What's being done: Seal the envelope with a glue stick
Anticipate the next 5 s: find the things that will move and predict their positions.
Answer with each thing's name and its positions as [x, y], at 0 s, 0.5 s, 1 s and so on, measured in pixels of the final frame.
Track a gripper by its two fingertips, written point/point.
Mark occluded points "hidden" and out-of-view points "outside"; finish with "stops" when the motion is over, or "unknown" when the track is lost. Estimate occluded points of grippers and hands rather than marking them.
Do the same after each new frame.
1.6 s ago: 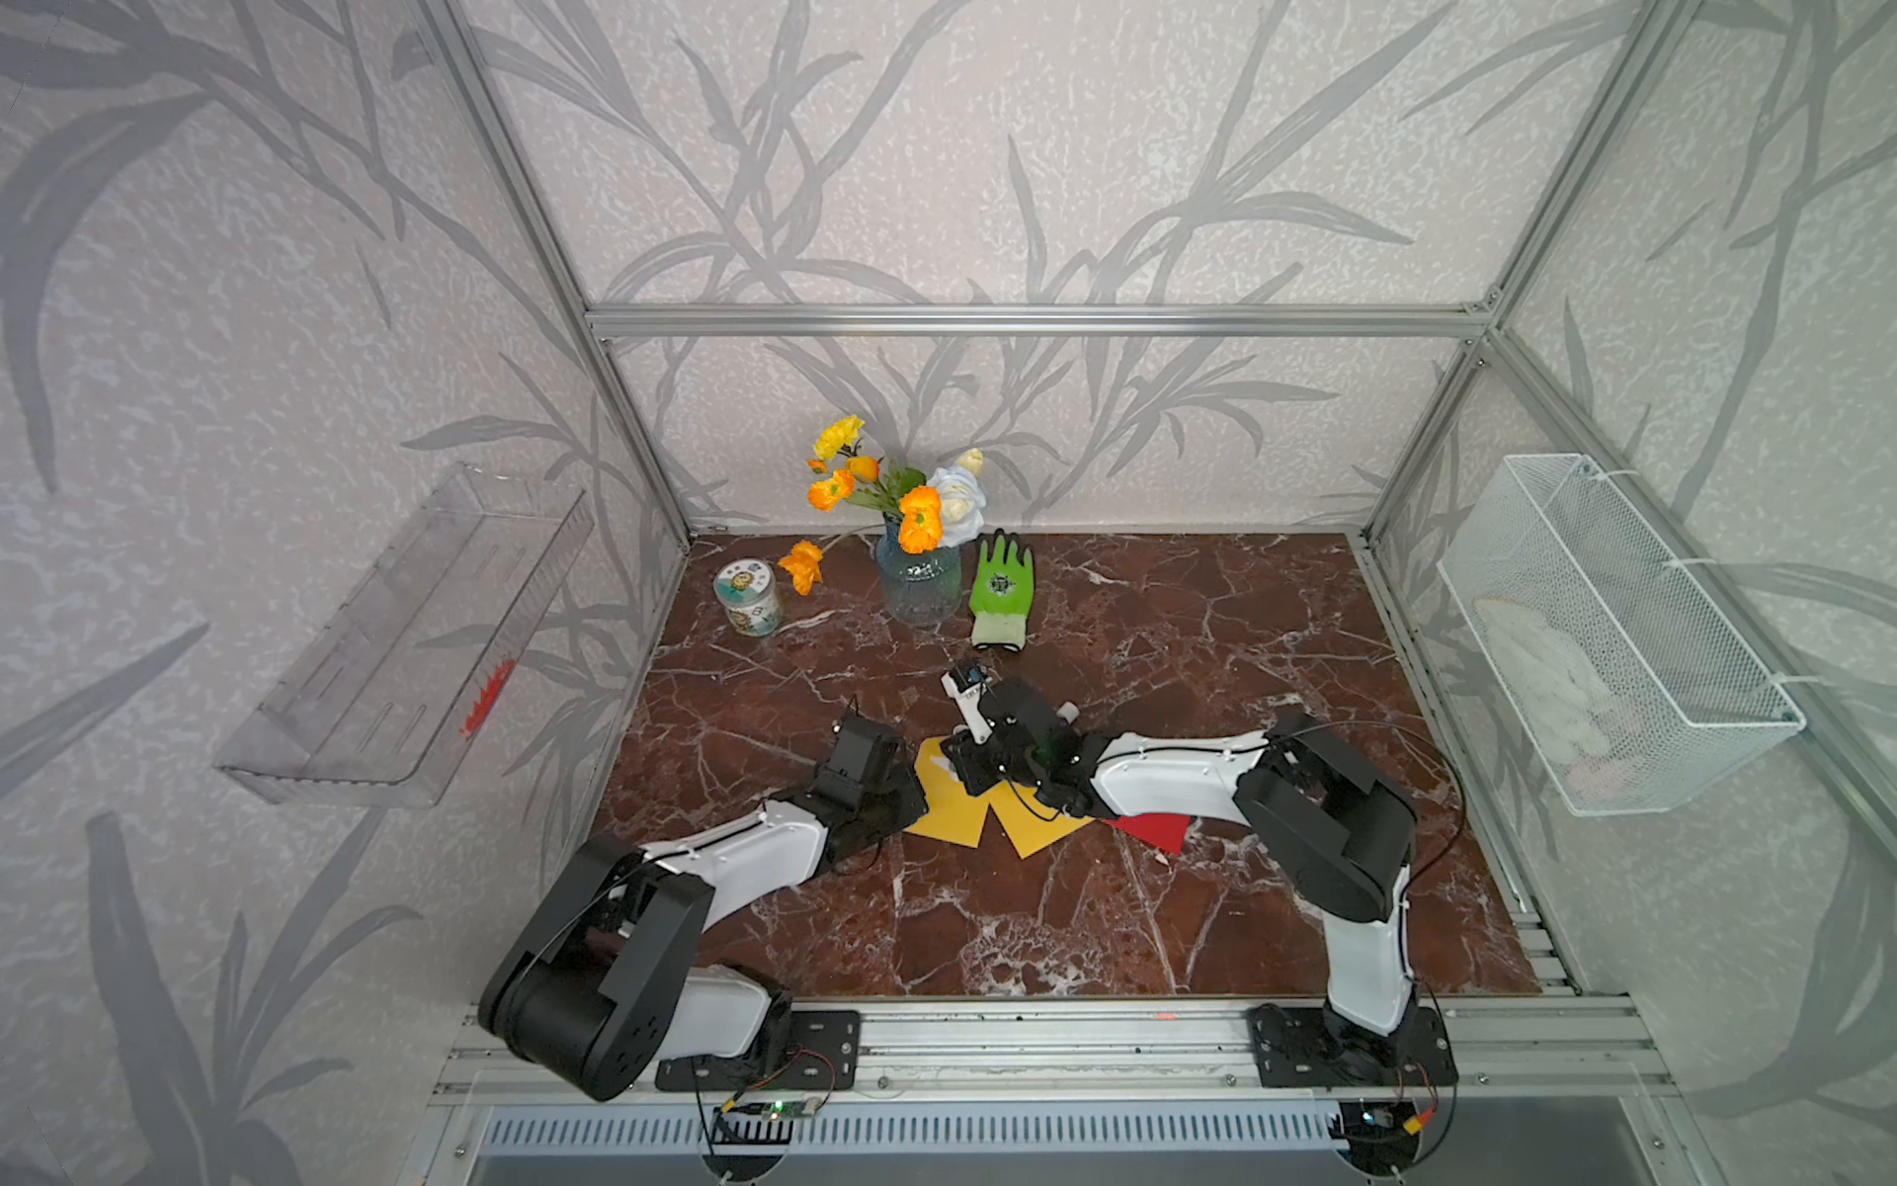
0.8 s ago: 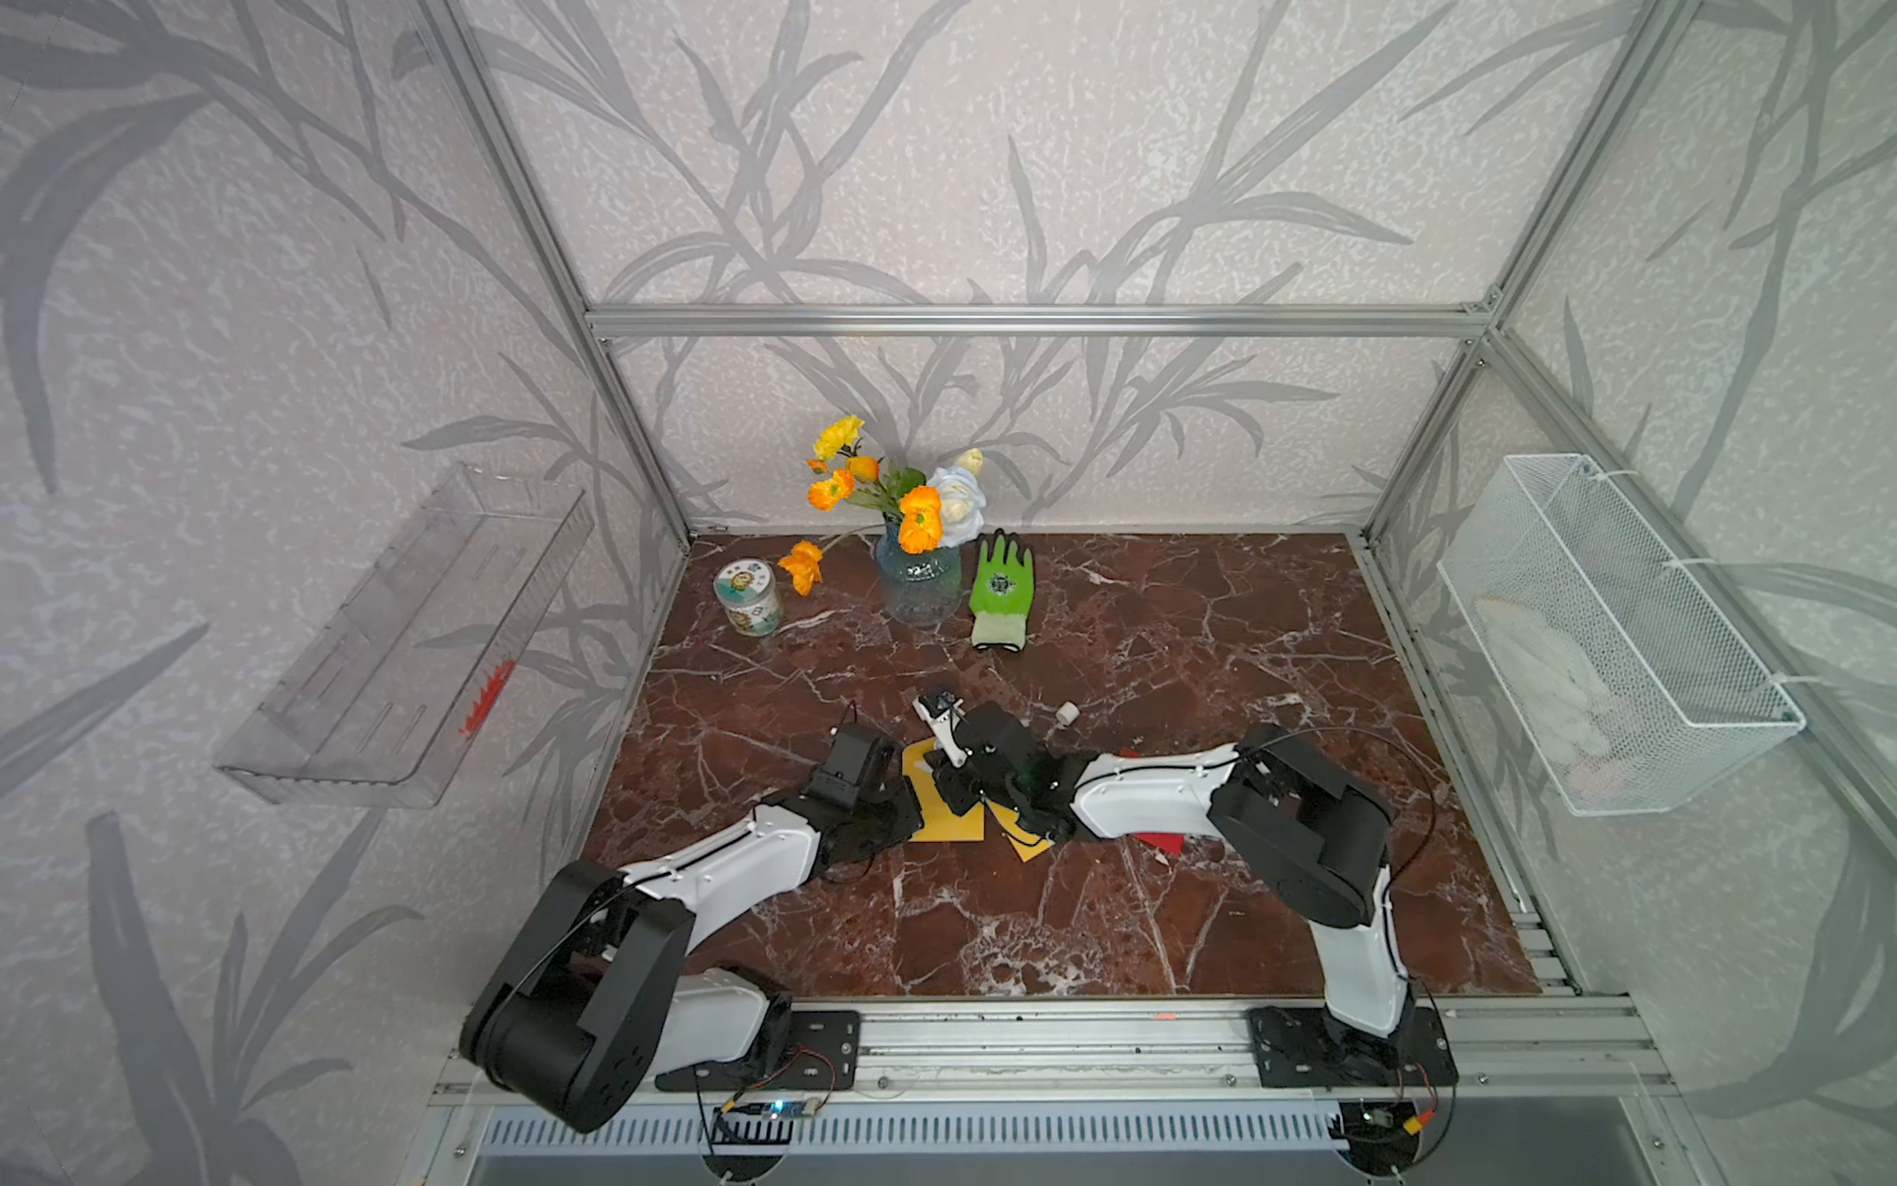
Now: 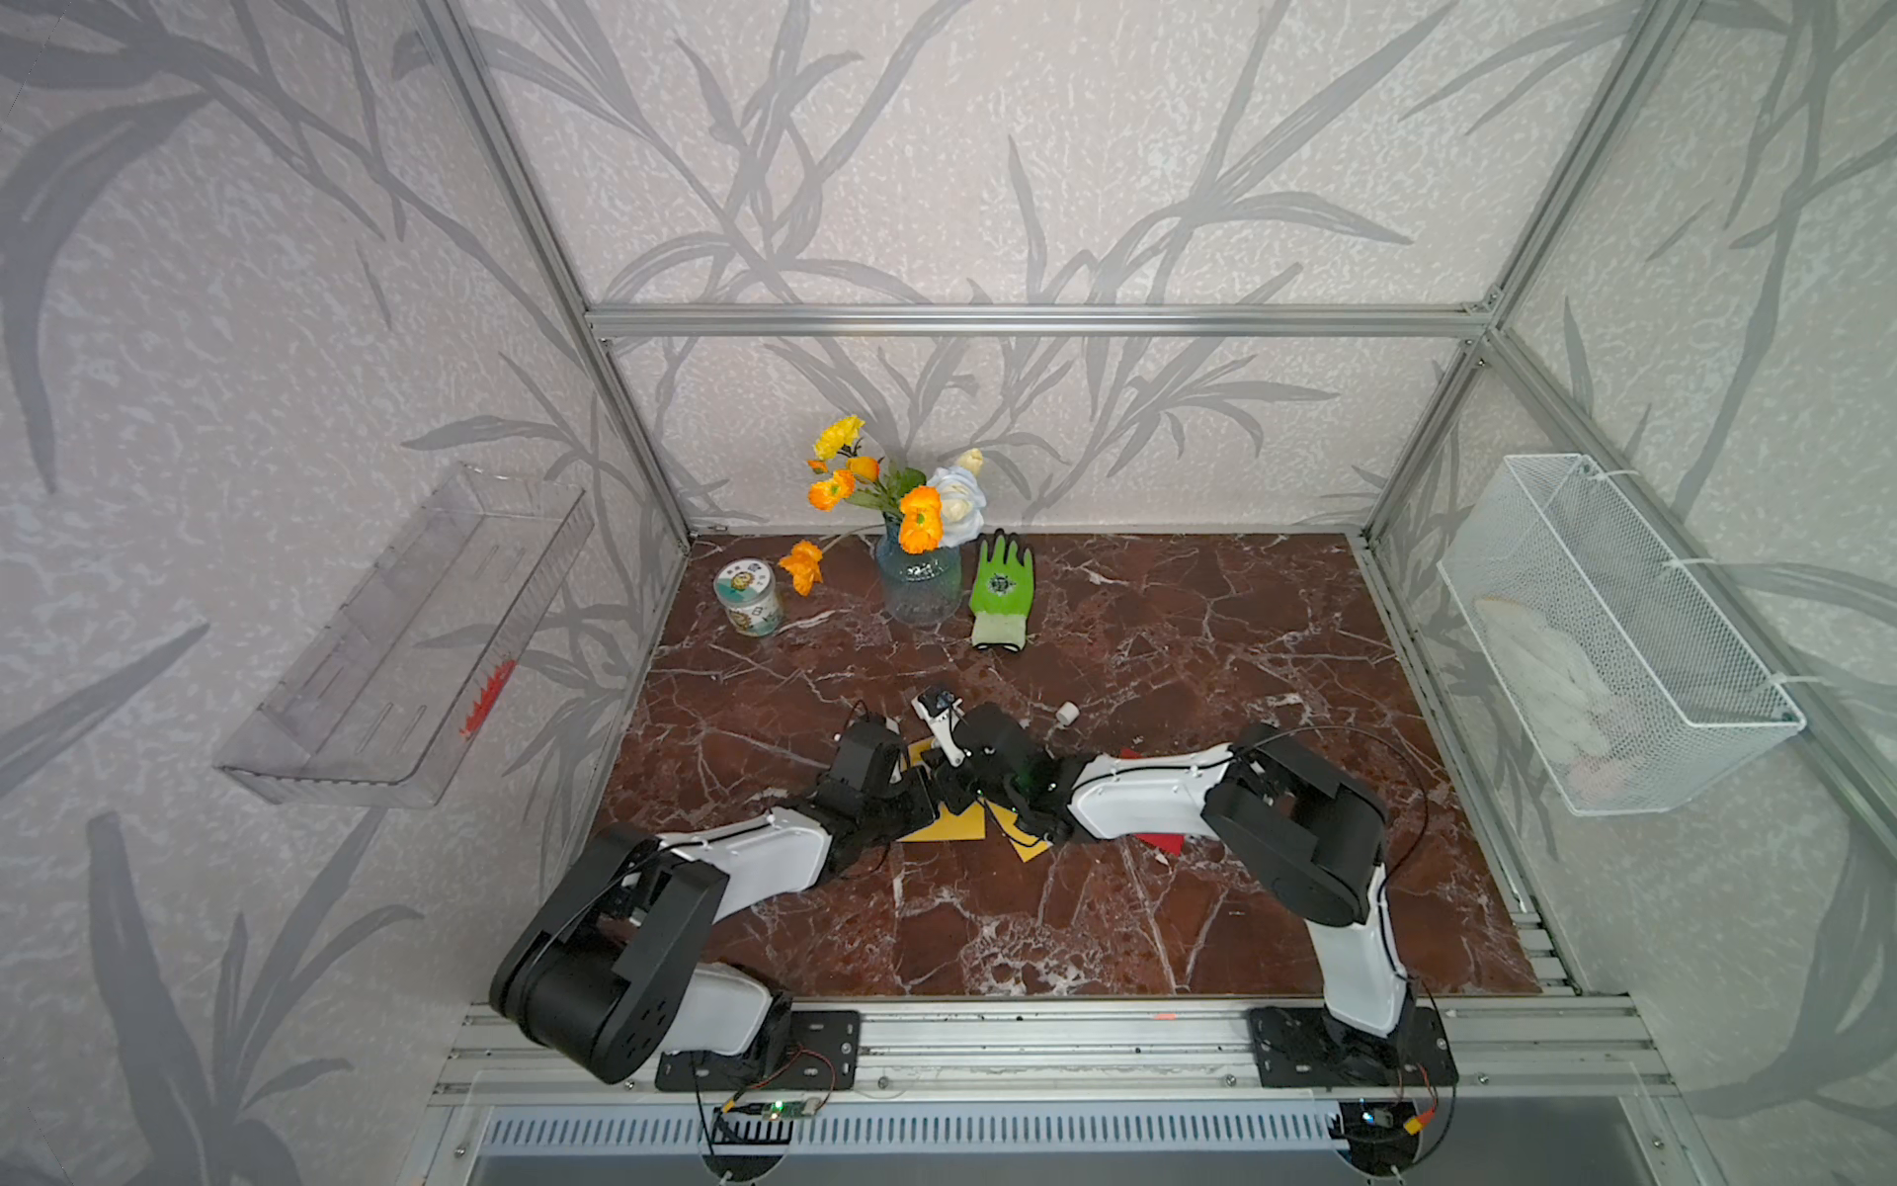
robot's right gripper: [921, 759]/[934, 748] [920, 749]/[934, 741] [944, 748]/[957, 742] [955, 752]/[967, 746] [953, 767]/[966, 758] [960, 759]/[974, 751] [970, 749]/[984, 741] [955, 752]/[969, 744] [948, 750]/[961, 742] [948, 733]/[963, 727] [954, 696]/[968, 691]

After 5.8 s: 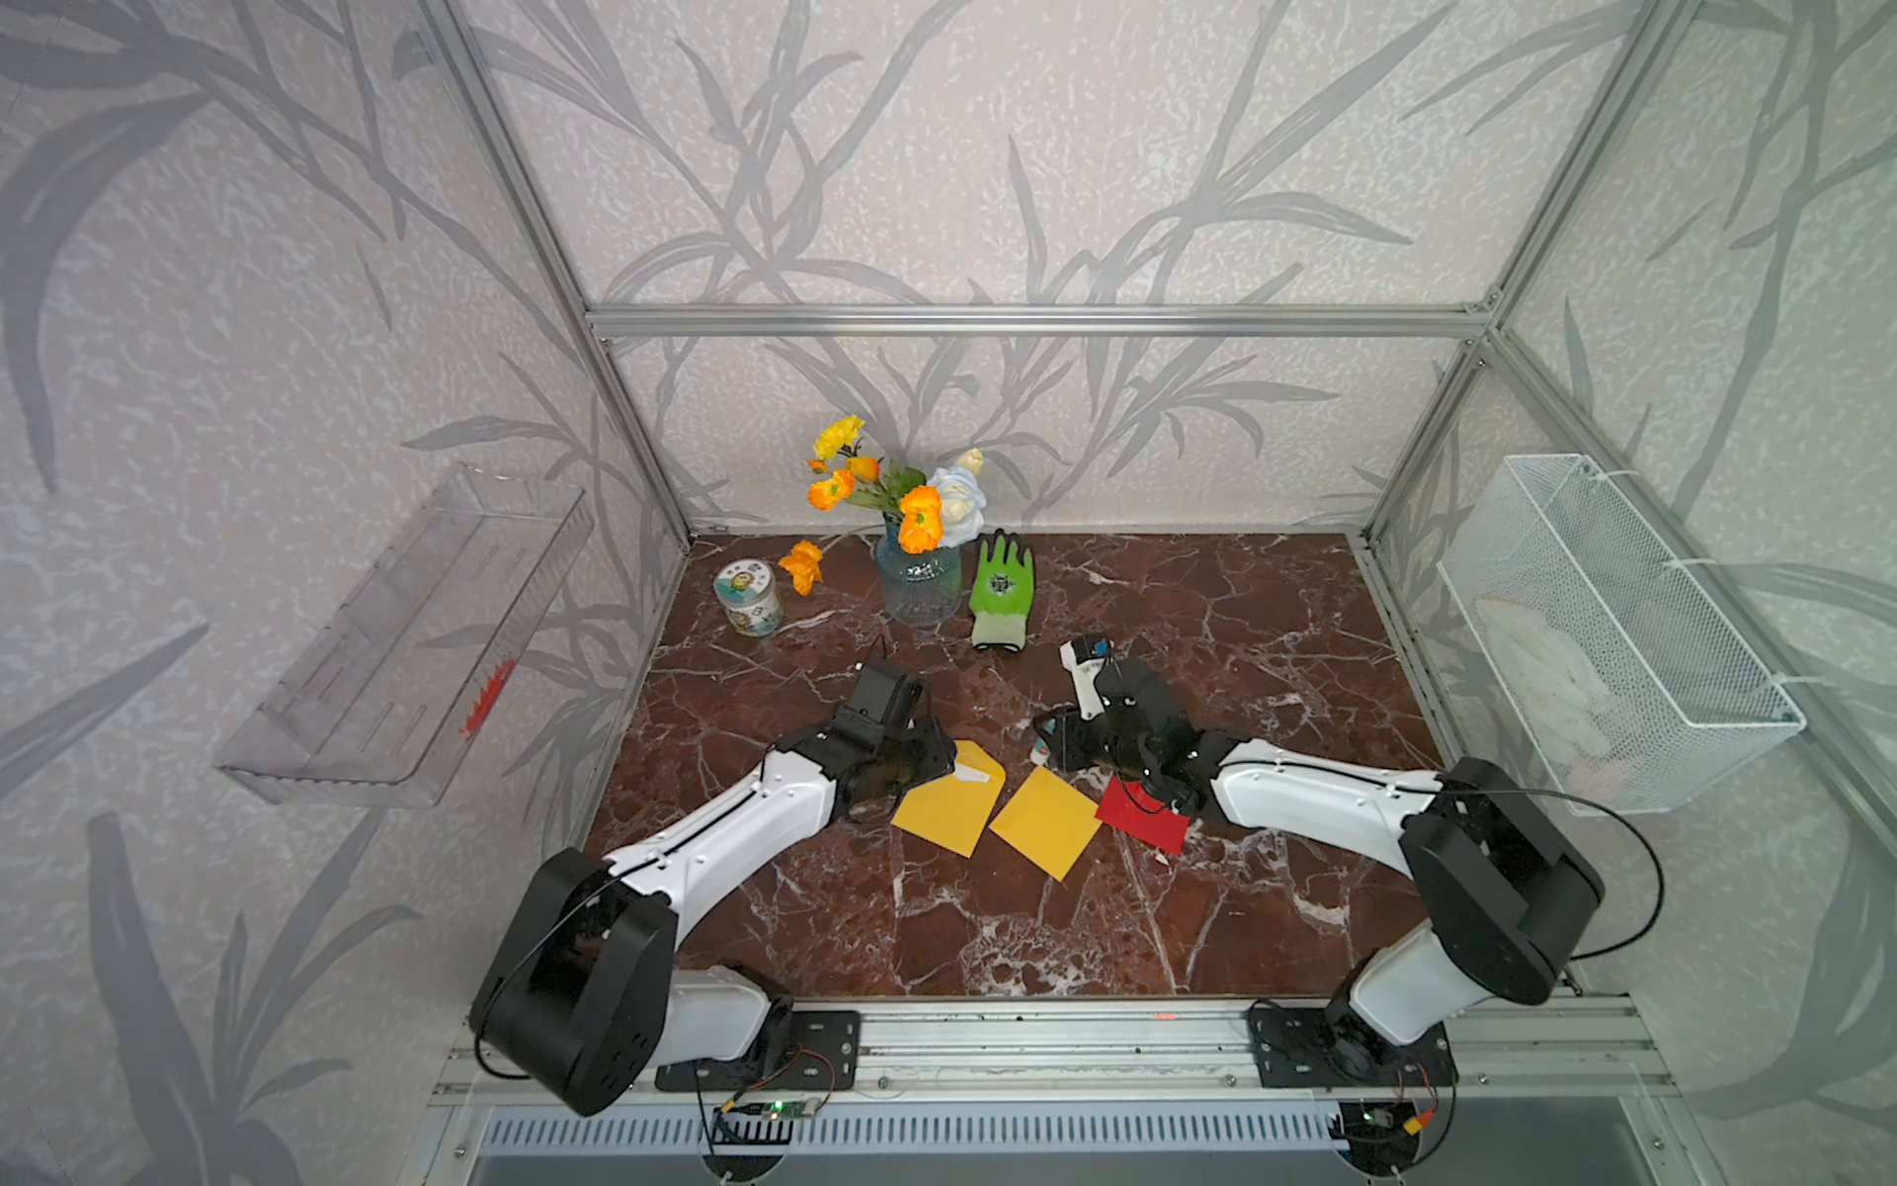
glue stick: [1046, 741] [1066, 746] [1085, 753] [1094, 759] [1094, 759] [1092, 762] stops
robot's left gripper: [925, 760]/[953, 748] [944, 725]/[985, 714] [972, 731]/[1005, 750] [962, 736]/[983, 756] [959, 754]/[961, 755] [926, 734]/[927, 735] [931, 746]/[954, 759] [950, 773]/[966, 783] [938, 765]/[939, 766] [894, 763]/[901, 764] [882, 738]/[916, 739]
robot's right gripper: [1036, 721]/[1050, 719] [1062, 726]/[1077, 724] [1079, 730]/[1093, 728] [1090, 735]/[1104, 734] [1091, 737]/[1105, 735] [1088, 741]/[1102, 740] [1086, 743]/[1099, 742] [1090, 740]/[1104, 739] [1090, 740]/[1104, 739] [1082, 753]/[1095, 753] [1078, 750]/[1091, 750]

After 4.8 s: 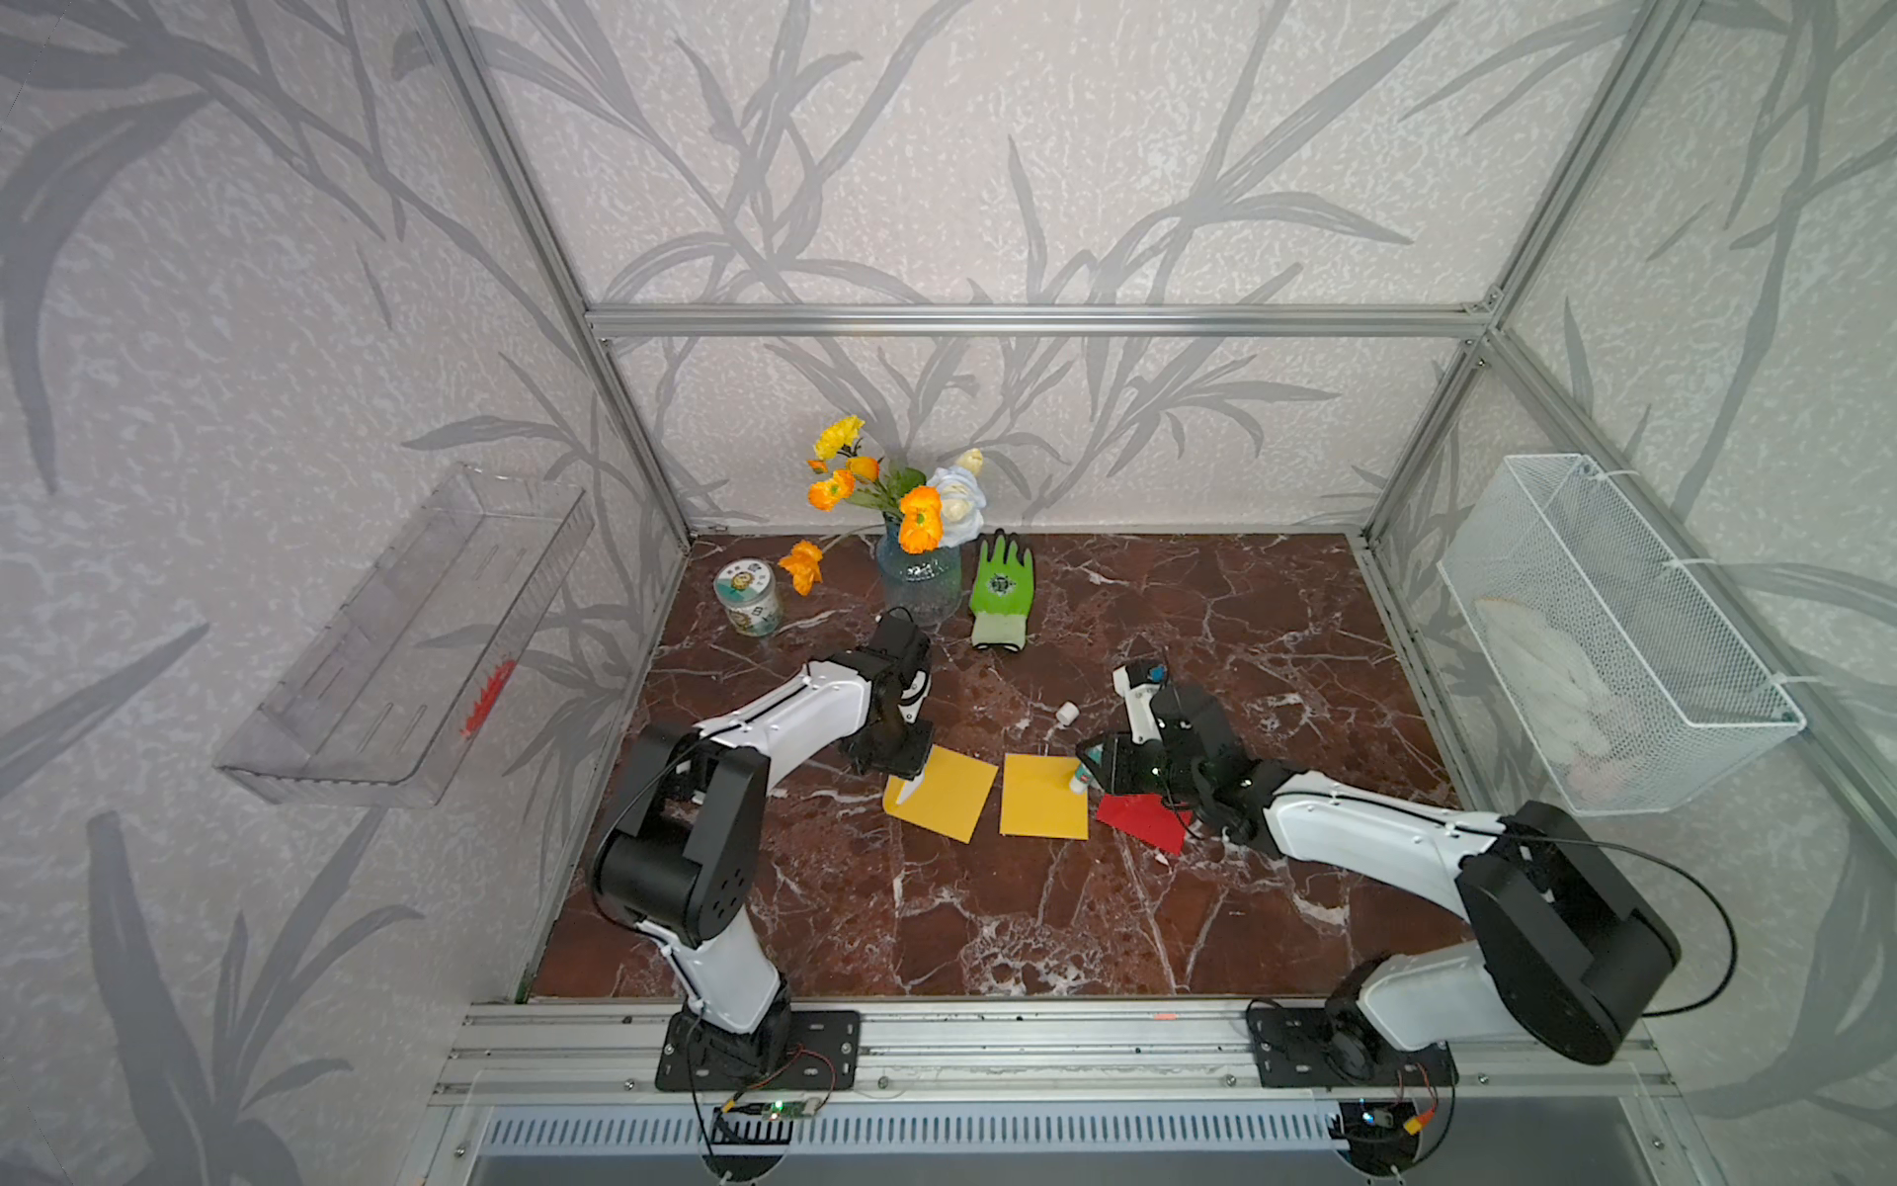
yellow envelope with glued flap: [940, 789] [940, 789] [940, 789] [944, 790] [955, 793] [964, 798] [969, 800] [971, 801] stops
glue stick: [1085, 771] [1082, 774] [1050, 780] [1020, 789] [1005, 796] [998, 797] [993, 792] [999, 790] [999, 794] [1013, 800] [1016, 803]
robot's left gripper: [890, 763]/[915, 768] [877, 743]/[883, 742] [879, 764]/[880, 763] [896, 761]/[897, 760] [921, 769]/[922, 769] [936, 771]/[937, 771] [933, 771]/[934, 770] [940, 771]/[942, 770] [954, 781]/[956, 780] stops
robot's right gripper: [1078, 749]/[1091, 749] [1073, 752]/[1087, 751] [1043, 756]/[1056, 755] [1002, 769]/[1014, 769] [994, 779]/[1006, 780] [986, 781]/[997, 783] [982, 774]/[992, 777] [990, 767]/[1000, 771] [991, 771]/[1001, 774] [1003, 781]/[1013, 785] [1008, 784]/[1018, 788]

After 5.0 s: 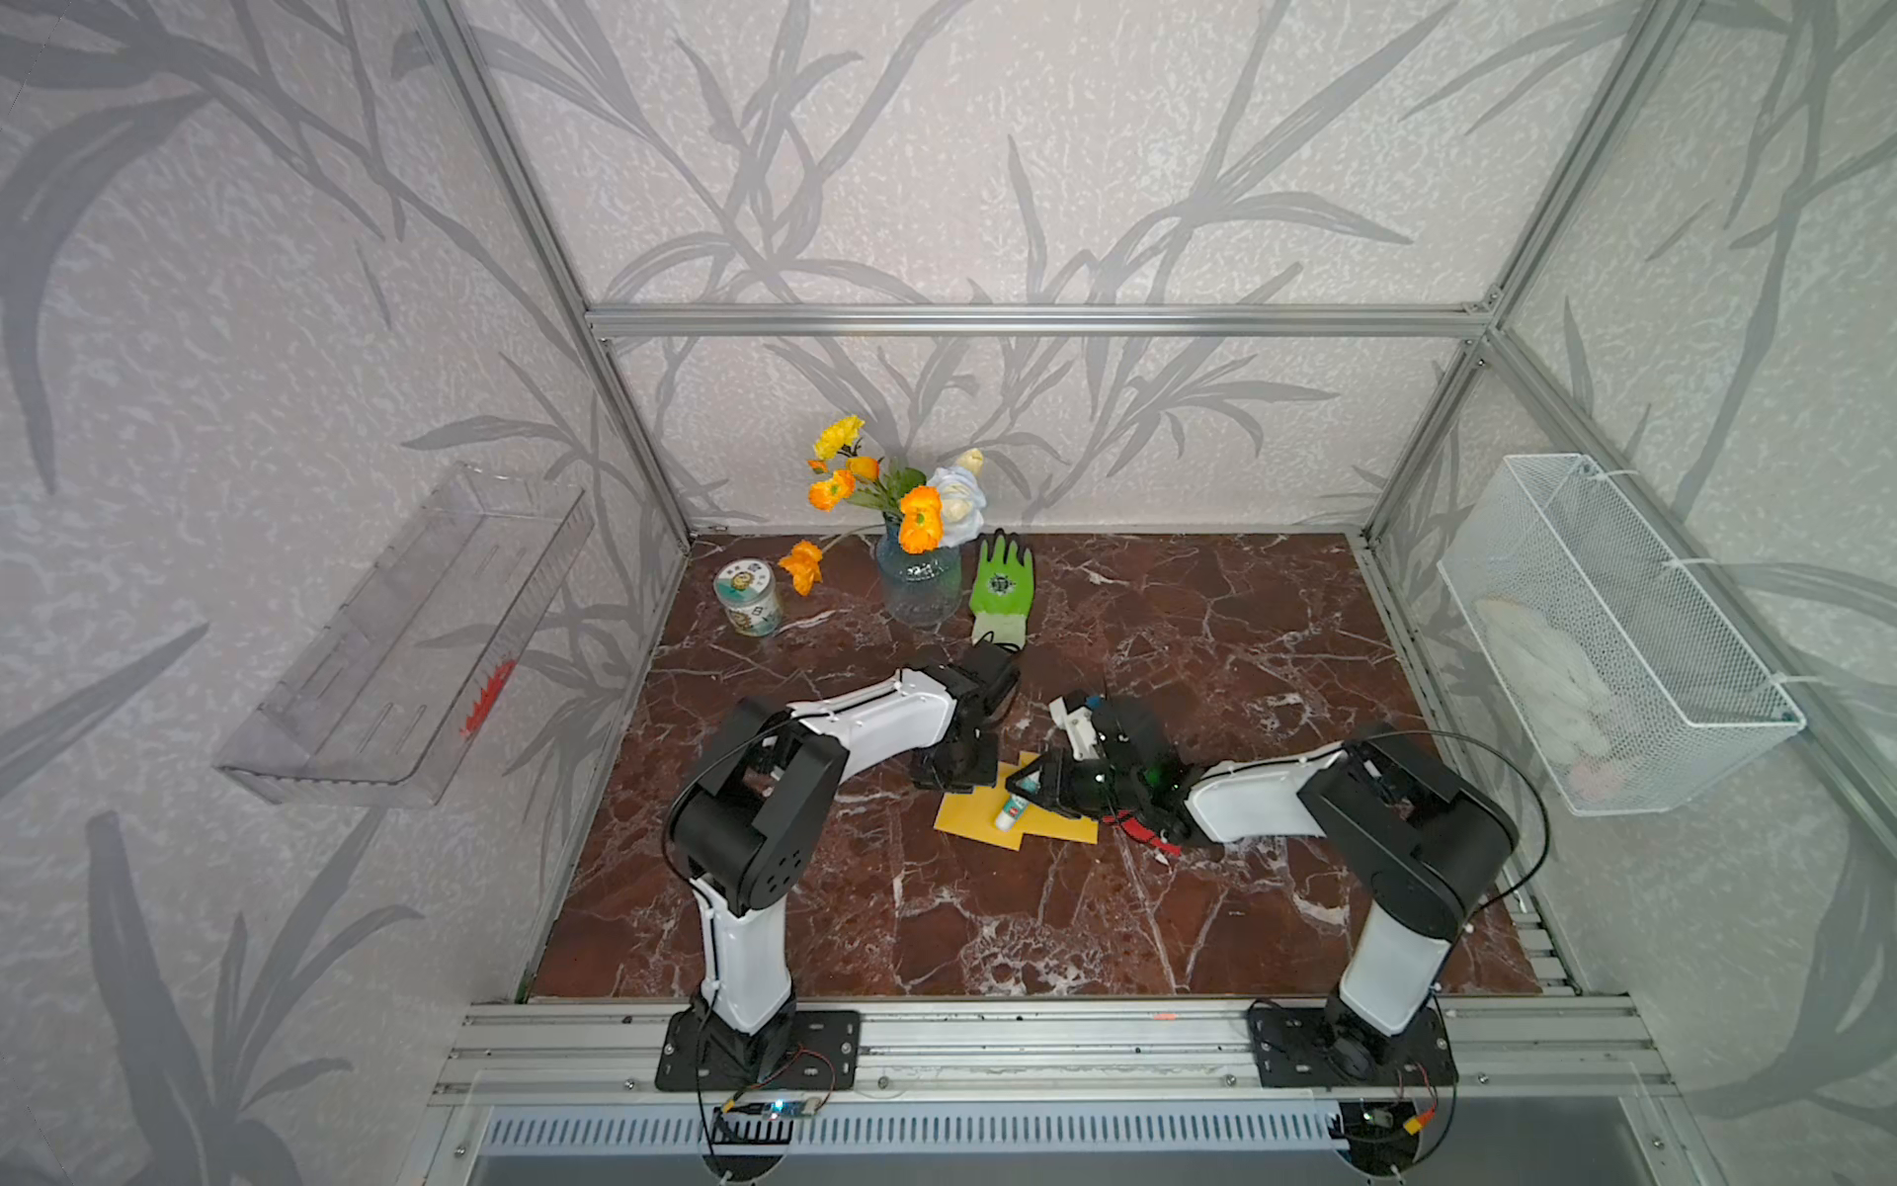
yellow envelope with glued flap: [984, 804] [969, 801] [947, 796] stops
robot's left gripper: [962, 789]/[964, 789] [929, 785]/[930, 785] [907, 785]/[910, 785] [922, 777]/[924, 777] [922, 786]/[924, 785] [920, 792]/[921, 792] [928, 782]/[929, 782] [913, 769]/[915, 768] [906, 800]/[907, 799] [910, 797]/[911, 797] [913, 786]/[915, 786]

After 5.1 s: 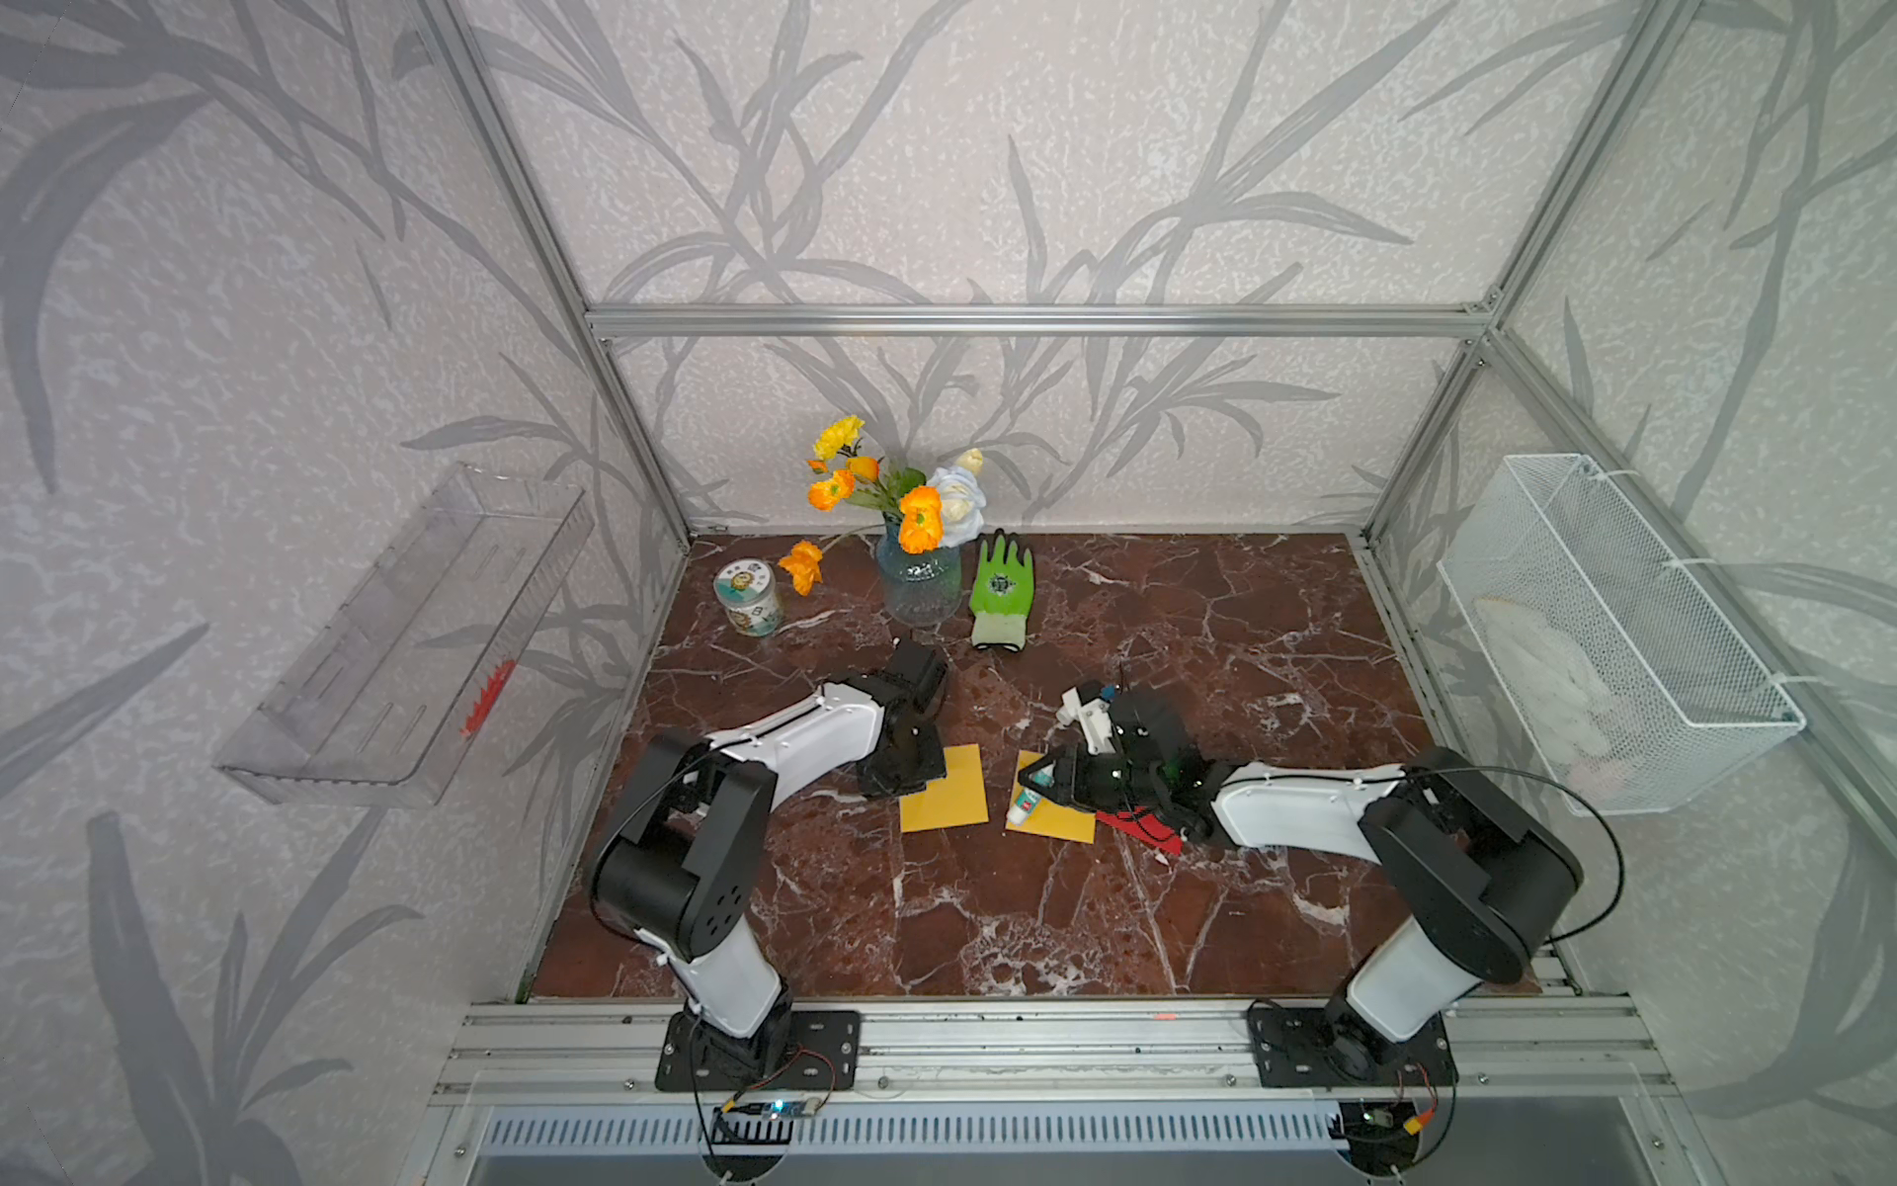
glue stick: [1029, 798] [1029, 798] [1029, 798] [1036, 790] [1048, 779] [1053, 773] stops
robot's left gripper: [915, 786]/[917, 785] [917, 792]/[918, 791] [914, 796]/[915, 796] [901, 787]/[924, 784] [947, 732]/[986, 725] [1033, 769]/[1062, 775] [1055, 791]/[1068, 796] stops
robot's right gripper: [1021, 777]/[1031, 780] [1021, 777]/[1031, 780] [1021, 777]/[1031, 781] [1022, 769]/[1032, 772] [1040, 754]/[1050, 757] [1040, 756]/[1050, 761] [1038, 758]/[1047, 763] [1053, 734]/[1080, 748] [1055, 723]/[1068, 728] [1052, 729]/[1059, 734] [1049, 733]/[1052, 735]

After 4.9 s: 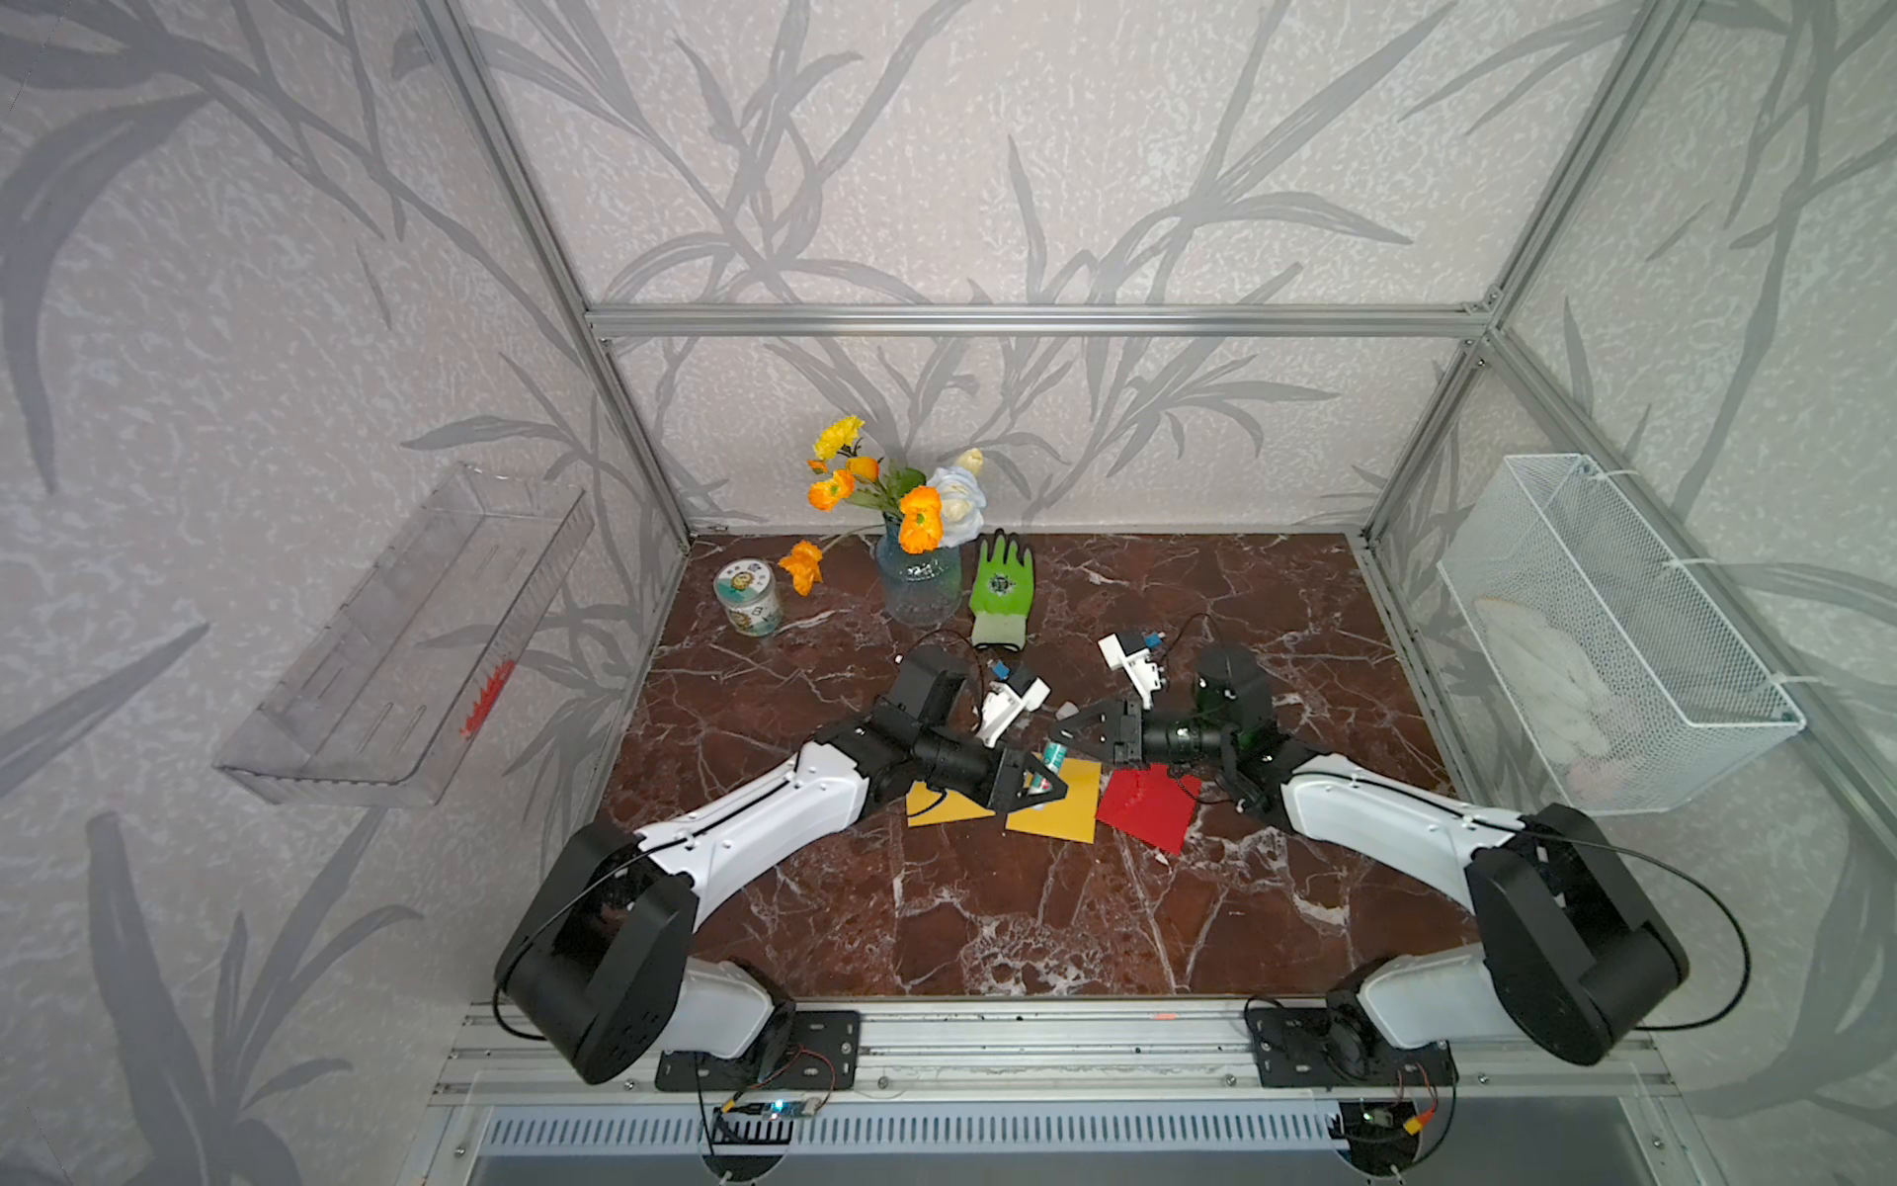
glue stick: [1049, 765] [1061, 762] [1064, 751] [1034, 745] [1034, 733] [1037, 735] [1037, 738] [1060, 760] [1050, 759] [1029, 729] [1029, 726]
robot's left gripper: [1056, 789]/[1065, 793] [1071, 788]/[1077, 793] [1074, 794]/[1076, 800] [1045, 745]/[1055, 751] [1041, 751]/[1051, 757] [1041, 755]/[1052, 761] [1044, 760]/[1054, 766] [1069, 786]/[1073, 792] [1065, 782]/[1069, 789] [1037, 748]/[1048, 755] [1035, 750]/[1046, 756]
robot's right gripper: [1050, 732]/[1054, 735] [1063, 734]/[1061, 730] [1075, 763]/[1065, 740] [1029, 714]/[1042, 716] [1025, 696]/[1038, 701] [1022, 701]/[1033, 706] [1024, 705]/[1031, 707] [1051, 733]/[1050, 728] [1053, 734]/[1049, 717] [1021, 692]/[1031, 693] [1017, 688]/[1023, 690]

